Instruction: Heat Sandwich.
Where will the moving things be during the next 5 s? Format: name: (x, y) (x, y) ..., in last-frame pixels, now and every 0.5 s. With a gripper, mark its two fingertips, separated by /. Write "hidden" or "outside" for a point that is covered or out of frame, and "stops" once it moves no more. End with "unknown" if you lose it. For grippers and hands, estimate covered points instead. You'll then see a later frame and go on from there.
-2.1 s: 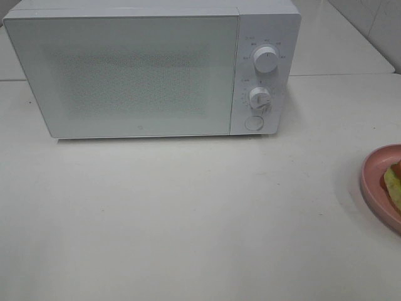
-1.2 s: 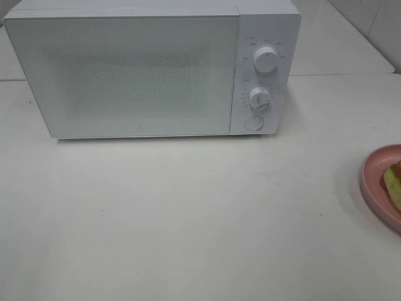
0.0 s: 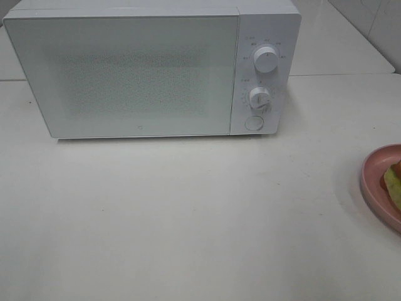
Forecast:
black robot gripper: outside (395, 87)/(397, 75) (361, 75)/(364, 64) (344, 82)/(347, 72) (316, 102)/(320, 94) (285, 124)/(290, 119) (272, 133)/(278, 129) (276, 120)/(283, 115) (292, 116)/(295, 121) (290, 134)/(292, 140) (281, 142)/(283, 148)

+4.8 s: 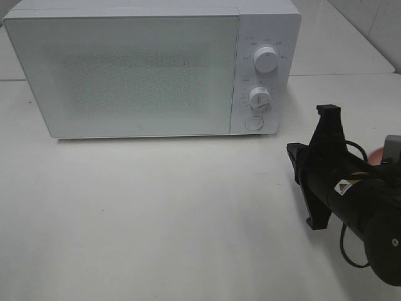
white microwave door: (128, 77) (128, 77) (128, 77) (128, 77) (128, 77) (128, 77) (123, 85) (93, 122) (75, 140) (68, 144) (68, 144)
black robot gripper: (288, 145)/(290, 151) (270, 138)/(272, 143) (256, 131)/(258, 136) (253, 125)/(254, 130) (251, 120)/(252, 125) (251, 120)/(252, 125) (249, 120)/(250, 125) (249, 120)/(250, 125) (249, 120)/(250, 125) (251, 120)/(252, 125) (256, 120)/(258, 125)

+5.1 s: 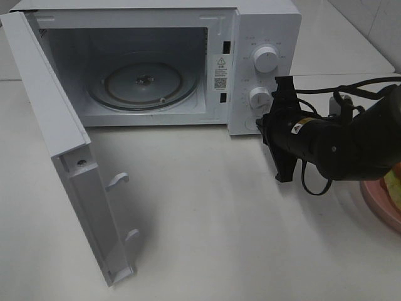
black robot gripper: (258, 120)/(259, 125) (254, 105)/(261, 137) (266, 128)/(286, 158) (310, 170)/(341, 181) (331, 191)/(369, 187) (339, 198)/(379, 183) (344, 207)/(386, 186) (344, 218)/(389, 198) (340, 223)/(390, 207) (363, 218)/(381, 206) (373, 213)/(381, 206)

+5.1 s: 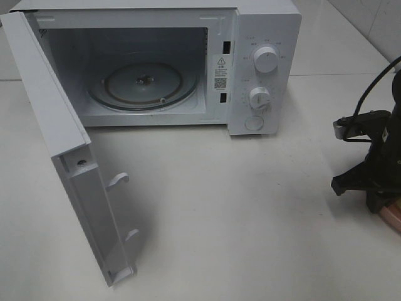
pink plate: (399, 188) (400, 188) (400, 181) (400, 174) (399, 170) (394, 165) (371, 160) (338, 154) (298, 145) (252, 161) (244, 158)
sandwich: hidden hidden hidden hidden hidden hidden hidden (343, 139) (304, 134) (249, 147) (241, 144)
black robot gripper: (374, 213)/(381, 206) (375, 214)/(382, 207) (378, 210)/(385, 203) (382, 207)/(388, 200) (381, 207)/(387, 200) (377, 201)/(383, 193) (361, 192)/(366, 183) (341, 185)/(345, 174) (320, 179)/(322, 167) (290, 177)/(294, 166) (286, 174)/(290, 163)

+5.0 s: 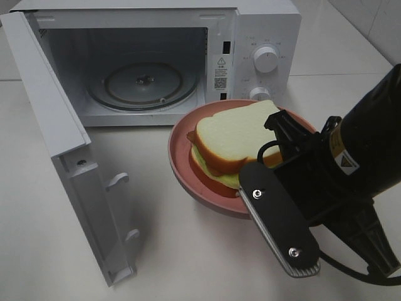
pink plate: (244, 158) (229, 150) (222, 150) (200, 141) (178, 132) (167, 123) (156, 113) (146, 104) (146, 98) (147, 92) (148, 87)
sandwich: (241, 144) (224, 137) (219, 138) (197, 130) (176, 122) (166, 114) (155, 107) (146, 99) (146, 93) (150, 86) (152, 81)
black robot gripper: (286, 174)/(290, 163) (275, 166)/(279, 155) (268, 166)/(273, 155) (241, 155)/(245, 145) (213, 144)/(217, 134) (200, 135)/(204, 126) (187, 127)/(190, 118) (175, 119)/(178, 110) (167, 113)/(169, 105) (162, 108)/(163, 100) (157, 103)/(158, 95)

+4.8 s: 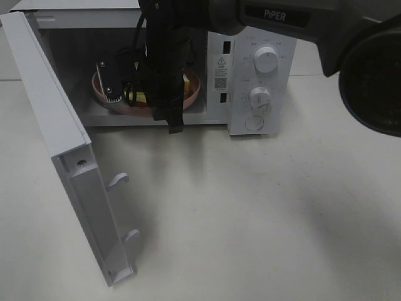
black robot gripper: (158, 104)/(159, 96) (155, 102)/(155, 94) (155, 108)/(156, 88) (153, 110)/(156, 81) (155, 112)/(158, 75) (163, 117)/(167, 73) (175, 126)/(180, 76) (197, 140)/(203, 84) (226, 157)/(236, 98) (263, 183)/(285, 124) (326, 217)/(354, 154)

